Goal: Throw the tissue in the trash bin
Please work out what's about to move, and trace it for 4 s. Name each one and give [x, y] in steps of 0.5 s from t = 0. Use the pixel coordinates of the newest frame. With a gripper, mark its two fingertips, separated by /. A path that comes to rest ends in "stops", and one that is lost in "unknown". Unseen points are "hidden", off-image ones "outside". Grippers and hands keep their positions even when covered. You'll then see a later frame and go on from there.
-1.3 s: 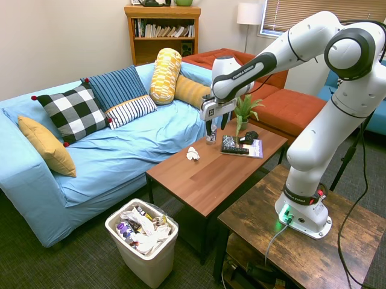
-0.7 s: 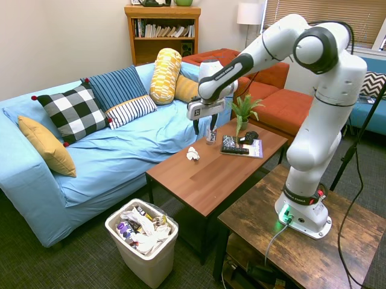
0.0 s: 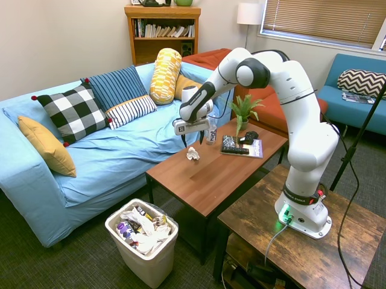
crumpled white tissue: [193, 154] [193, 154] [193, 154] [190, 153] [176, 141] [152, 155] [144, 183] [145, 196] [147, 209]
robot gripper: [186, 148]/[200, 144] [184, 154]/[198, 151] [184, 157]/[197, 153] [185, 156]/[193, 153] [174, 141]/[179, 140] [149, 154]/[154, 152] [140, 182]/[145, 179] [139, 190]/[147, 185] [138, 197]/[148, 191]

